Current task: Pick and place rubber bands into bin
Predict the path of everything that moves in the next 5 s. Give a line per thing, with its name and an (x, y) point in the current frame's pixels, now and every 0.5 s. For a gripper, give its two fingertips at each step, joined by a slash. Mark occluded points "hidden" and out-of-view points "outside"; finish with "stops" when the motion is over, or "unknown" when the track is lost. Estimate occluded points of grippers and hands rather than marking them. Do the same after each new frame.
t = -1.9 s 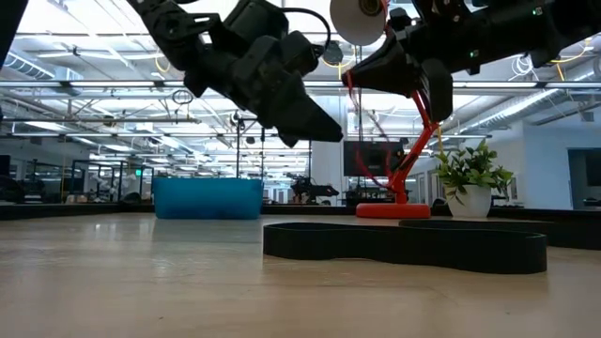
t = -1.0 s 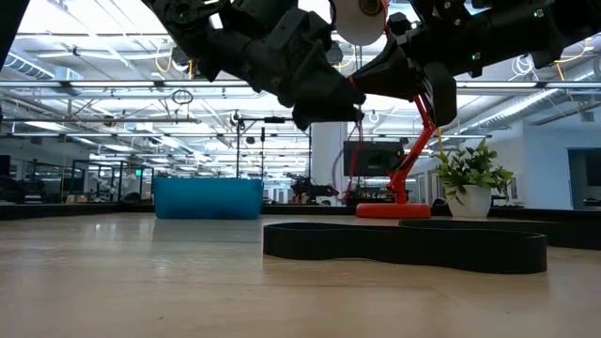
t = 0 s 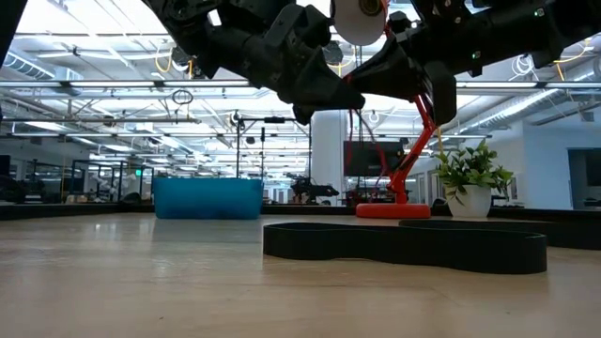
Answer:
thin red rubber band: (364, 136) (292, 130) (235, 125) hidden hidden hidden hidden hidden hidden hidden hidden
robot's left gripper: (362, 100)/(362, 100) (334, 89)/(334, 89) (252, 101)/(252, 101) (228, 151)/(229, 151) (222, 182)/(223, 182) (222, 179)/(224, 181) (232, 156)/(236, 157) (260, 125)/(265, 122) stops
robot's right gripper: (347, 85)/(346, 82) (352, 97)/(350, 84) (352, 98)/(352, 89) (353, 100)/(352, 90) (354, 103)/(353, 93) (354, 103)/(354, 94) (400, 104)/(389, 106) (479, 183)/(465, 186) (506, 238)/(488, 233) (502, 236)/(485, 232) (502, 244)/(499, 243)

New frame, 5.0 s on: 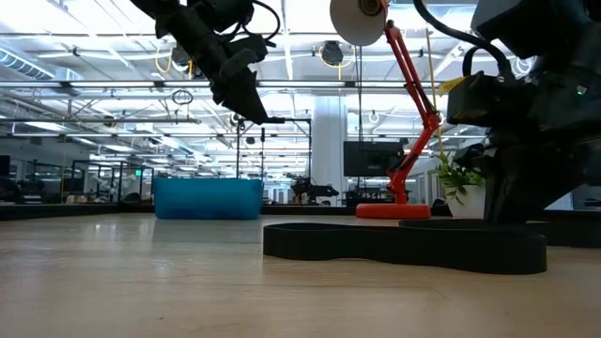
wide black rubber band: (505, 232) (481, 217) (402, 155) (333, 106) (263, 103) (230, 142) (225, 157) (224, 165) hidden hidden hidden
robot's left gripper: (262, 123)/(266, 120) (262, 123)/(267, 120) (265, 121)/(270, 116) (274, 54)/(275, 44) (261, 25)/(259, 12) outside outside (237, 2)/outside (236, 5)/outside (235, 6)/outside (231, 14)/(227, 1)
robot's right gripper: (502, 244)/(499, 243) (464, 208)/(464, 208) (383, 113)/(383, 113) (332, 63)/(332, 63) (259, 76)/(259, 76) (237, 114)/(237, 114) (228, 130)/(228, 130) (227, 131)/(228, 129) (232, 142)/(239, 136) (237, 159)/(245, 155) (242, 130)/(248, 127)

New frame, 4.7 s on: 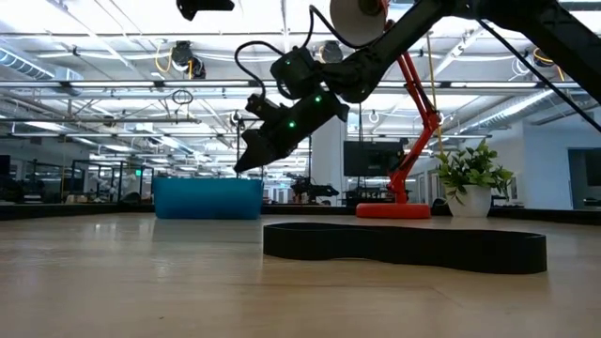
wide black rubber band: (405, 247) (405, 247) (405, 247) (405, 247) (402, 246) (373, 218) (301, 149) (230, 80) (217, 102) (218, 146) (216, 177)
robot's left gripper: (234, 8)/outside (234, 28)/(230, 15) (255, 40)/(241, 26) (314, 95)/(301, 82) (317, 191)/(304, 183) (301, 233)/(286, 232) (290, 223)/(289, 223) (260, 45)/(260, 44) (242, 66)/(242, 66) (235, 108)/(235, 108) (223, 167)/(224, 168)
robot's right gripper: (239, 163)/(247, 159) (262, 115)/(263, 112) (353, 97)/(352, 94) (384, 82)/(381, 82) (384, 85)/(381, 85) (383, 86)/(381, 86) (384, 87)/(381, 86) (383, 85)/(380, 84) (388, 77)/(385, 76) (398, 73)/(394, 73) (400, 80)/(397, 79)

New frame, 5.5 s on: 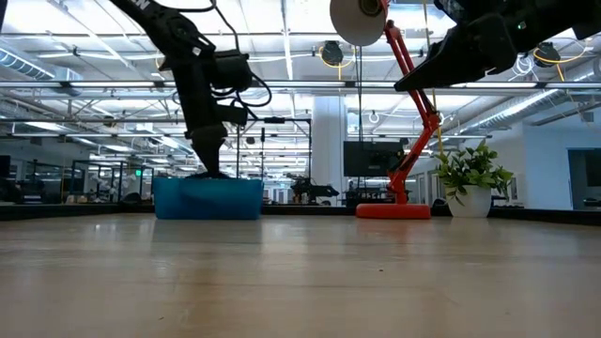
robot's left gripper: (216, 177)/(216, 178) (212, 166)/(215, 168) (201, 98)/(201, 90) (172, 97)/(171, 86) (169, 111)/(169, 98) (163, 108)/(161, 94) stops
robot's right gripper: (401, 82)/(397, 81) (405, 85)/(401, 84) (451, 79)/(442, 86) (466, 82)/(455, 90) (467, 87)/(458, 96) (473, 84)/(463, 94) (469, 89)/(461, 96) stops

